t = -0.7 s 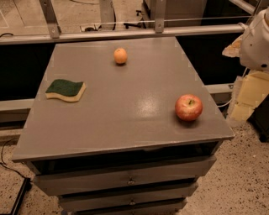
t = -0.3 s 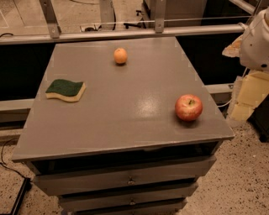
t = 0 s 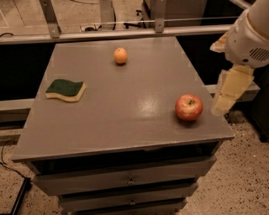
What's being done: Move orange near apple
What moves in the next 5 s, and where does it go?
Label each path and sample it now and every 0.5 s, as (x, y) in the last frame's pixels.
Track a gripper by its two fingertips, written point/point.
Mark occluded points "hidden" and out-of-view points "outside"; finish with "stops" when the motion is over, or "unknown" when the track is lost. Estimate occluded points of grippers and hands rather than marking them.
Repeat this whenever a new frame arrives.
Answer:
robot gripper: (217, 113)/(211, 48) (182, 94)/(184, 41) (160, 83)/(167, 39) (143, 77)/(154, 40) (126, 71)/(141, 41) (120, 68)/(135, 42) (113, 66)/(130, 42) (110, 63)/(124, 45) (111, 62)/(117, 53) (114, 60)/(120, 51) (118, 61)/(122, 52)

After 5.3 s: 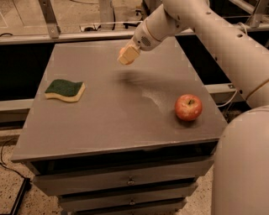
orange: (127, 56) (138, 68) (150, 79) (158, 86) (166, 94) (168, 96) (170, 98) (171, 94) (169, 89) (170, 92) (171, 89)
robot gripper: (121, 62)/(124, 52) (133, 75)/(136, 63) (145, 87)/(147, 75) (153, 94)/(155, 81) (161, 101)/(163, 88) (162, 103)/(164, 90) (163, 105)/(165, 92) (166, 111)/(172, 79) (170, 109)/(178, 72) (176, 105)/(184, 68) (186, 100)/(194, 66)

